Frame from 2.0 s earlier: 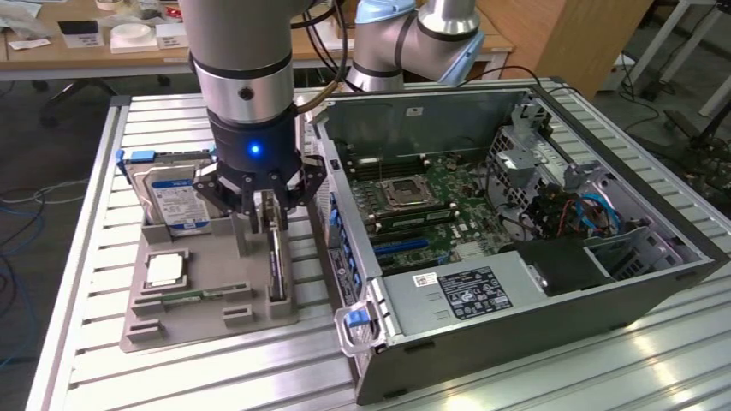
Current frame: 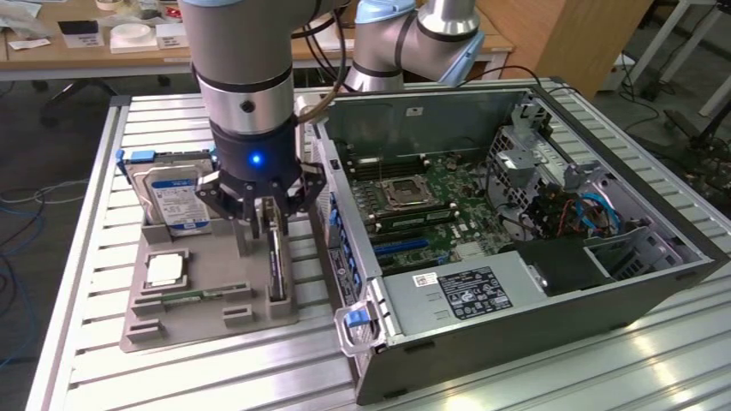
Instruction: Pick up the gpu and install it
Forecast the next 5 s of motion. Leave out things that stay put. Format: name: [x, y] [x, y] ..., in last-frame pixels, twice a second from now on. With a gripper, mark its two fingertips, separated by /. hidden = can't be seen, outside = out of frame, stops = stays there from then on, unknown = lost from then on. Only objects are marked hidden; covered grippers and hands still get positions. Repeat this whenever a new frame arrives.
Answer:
gripper: [284, 231]/[258, 234] [284, 233]/[258, 236] [284, 234]/[258, 237] [284, 234]/[258, 237] [284, 234]/[258, 237] [284, 234]/[258, 237] [284, 236]/[258, 239] [284, 236]/[258, 239] [285, 239]/[259, 242] [285, 241]/[260, 244] [286, 246]/[261, 249]

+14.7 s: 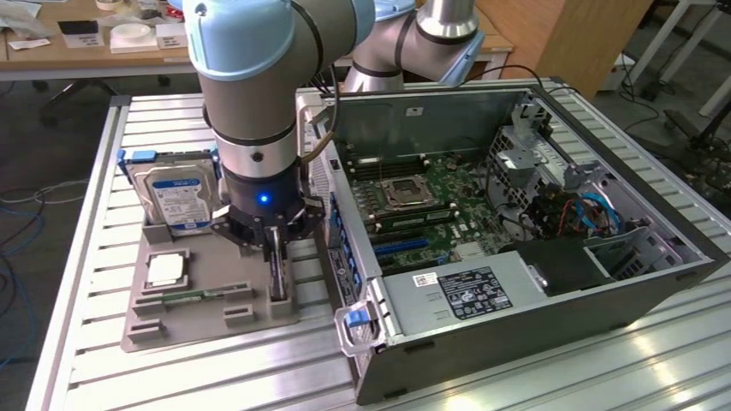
graphics card: [275, 253] [275, 253] [275, 253] [275, 253] [275, 251] [275, 248] [274, 244] [273, 239] [273, 234] [272, 229] [271, 223]
gripper: [282, 256]/[270, 257] [282, 256]/[270, 257] [282, 256]/[269, 258] [282, 256]/[269, 257] [282, 253]/[269, 255] [281, 249]/[269, 251] [281, 245]/[268, 246] [280, 239]/[267, 241] [280, 233]/[266, 235] [279, 227]/[266, 229] [279, 221]/[265, 223]

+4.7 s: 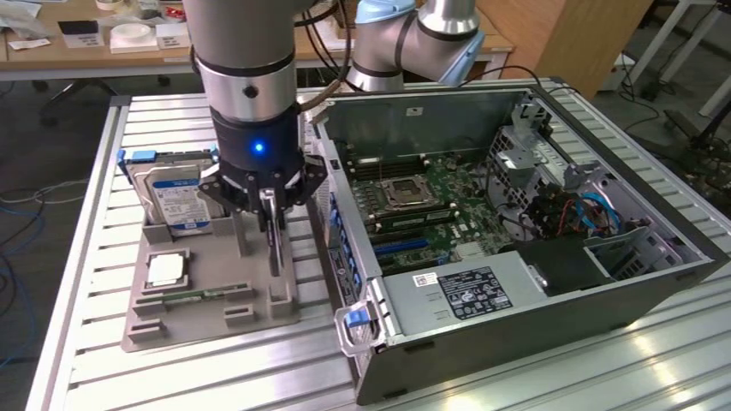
graphics card: [272, 227] [271, 221] [271, 214] [270, 208] [270, 202] [269, 198] [269, 195] [269, 192] [268, 189] [268, 184] [268, 180]
gripper: [279, 225]/[265, 226] [278, 218]/[264, 220] [278, 212]/[263, 214] [277, 206]/[263, 208] [277, 201]/[262, 202] [276, 195]/[261, 196] [276, 190]/[260, 191] [276, 188]/[260, 189] [276, 188]/[260, 189] [275, 186]/[260, 187] [275, 179]/[259, 181]

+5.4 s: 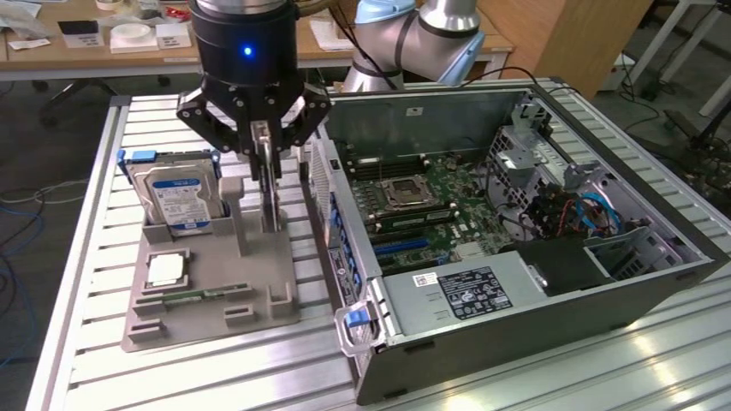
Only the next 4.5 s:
graphics card: [267, 177] [266, 170] [265, 163] [264, 156] [264, 150] [263, 145] [263, 139] [263, 137] stops
gripper: [274, 173]/[258, 175] [273, 165]/[257, 167] [273, 158]/[256, 160] [272, 152]/[255, 153] [272, 146]/[255, 148] [271, 141]/[254, 142] [271, 134]/[253, 135] stops

